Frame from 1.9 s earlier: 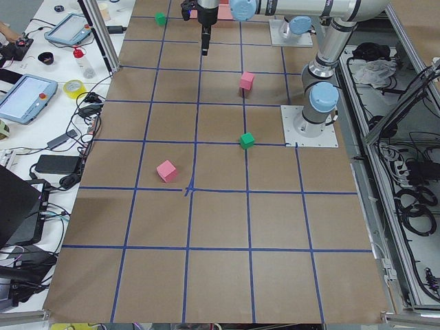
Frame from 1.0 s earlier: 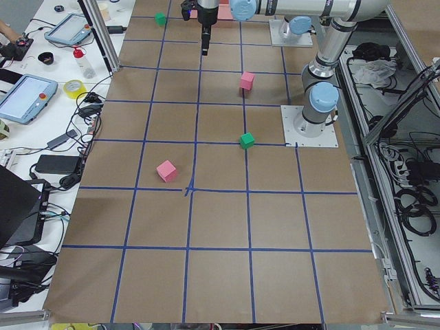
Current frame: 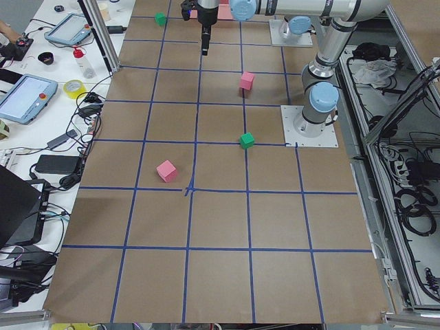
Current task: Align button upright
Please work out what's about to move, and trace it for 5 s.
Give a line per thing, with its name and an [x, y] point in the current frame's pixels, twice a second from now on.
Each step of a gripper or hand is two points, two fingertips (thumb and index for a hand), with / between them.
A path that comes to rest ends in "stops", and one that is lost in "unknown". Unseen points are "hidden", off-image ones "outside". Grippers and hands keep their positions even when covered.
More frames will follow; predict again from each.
robot's right gripper: outside outside outside outside [206, 2]/outside [209, 7]/outside [210, 11]/[211, 3] [211, 12]/[211, 7] [208, 4]/[208, 0] outside outside

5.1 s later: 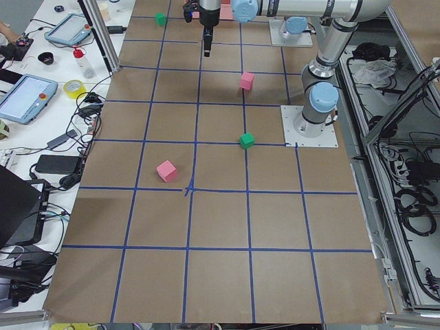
yellow push button: hidden hidden [181, 63] [182, 65] [184, 68] stops
operator's hand: [18, 41]/[21, 39] [18, 41]/[21, 39] [18, 41]/[21, 39] [18, 41]/[21, 39] [17, 40]/[20, 38] [8, 30]/[12, 28] stops
robot's left gripper: [207, 57]/[207, 45] [207, 57]/[207, 45] [207, 57]/[207, 45] [207, 57]/[207, 45] [207, 57]/[207, 45] [207, 58]/[207, 45] [207, 58]/[208, 45] [205, 60]/[206, 48] [197, 68]/[197, 55] [194, 67]/[194, 54] [195, 69]/[195, 58]
robot's right gripper: outside [186, 36]/[187, 32] [186, 60]/[186, 56] [188, 70]/[189, 66] [189, 73]/[190, 69] [188, 73]/[190, 66] [185, 54]/[187, 45] [191, 26]/[195, 18] [198, 8]/outside [203, 6]/outside [203, 5]/outside

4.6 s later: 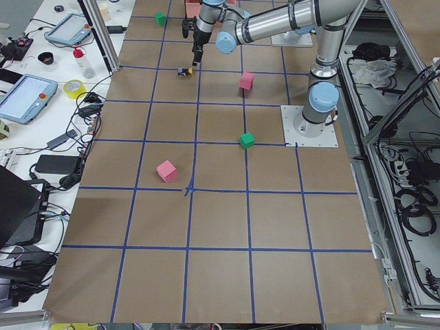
yellow push button: [185, 72] [185, 72] [185, 72] [185, 72] [185, 72] [185, 72] [184, 68] [182, 64] [181, 59] [189, 58] [197, 58]
robot's left gripper: [194, 66]/[194, 54] [195, 70]/[195, 58] [193, 75]/[193, 65] [192, 78]/[192, 69] [188, 76]/[190, 67] [188, 75]/[189, 67] [189, 74]/[190, 69] [188, 71]/[188, 66] [185, 62]/[186, 57] [197, 57]/[196, 51] [208, 55]/[205, 50]
robot's right gripper: [203, 6]/outside [202, 4]/outside outside outside outside outside outside outside outside stops

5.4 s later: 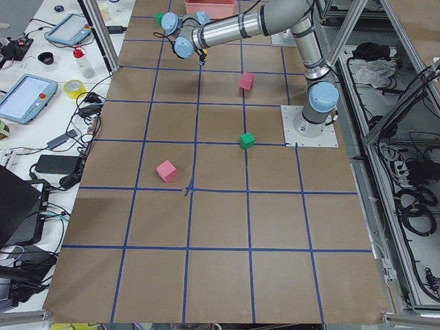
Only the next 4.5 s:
operator's hand: [5, 28]/[10, 25] [7, 33]/[12, 31] [9, 38]/[14, 37] [10, 41]/[15, 39] stops
robot's left gripper: [205, 57]/[202, 52] [203, 60]/[199, 55] [203, 63]/[199, 58] [203, 63]/[200, 58] [203, 62]/[197, 53] [199, 62]/[191, 48] [194, 61]/[191, 46] [199, 52]/[200, 38] stops

